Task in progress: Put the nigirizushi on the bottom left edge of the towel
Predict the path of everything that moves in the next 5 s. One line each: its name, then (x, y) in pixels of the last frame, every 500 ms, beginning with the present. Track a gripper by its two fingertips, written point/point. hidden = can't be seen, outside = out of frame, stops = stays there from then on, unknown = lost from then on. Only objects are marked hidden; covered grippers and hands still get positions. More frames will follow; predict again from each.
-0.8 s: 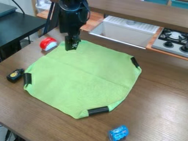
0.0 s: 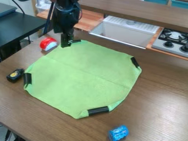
red and white toy nigiri sushi: (48, 44) (48, 44) (48, 44) (48, 44) (48, 44) (49, 44) (49, 44) (50, 44) (51, 39) (47, 54) (43, 68)
black robot gripper: (65, 47)/(70, 41) (62, 45)/(63, 39) (59, 43)/(57, 37) (56, 43)/(53, 36) (54, 44)/(50, 38) (53, 45)/(49, 39) (53, 45)/(49, 40) (53, 45)/(49, 40) (54, 41)/(50, 35) (50, 55)/(46, 50) (47, 69)/(43, 63)

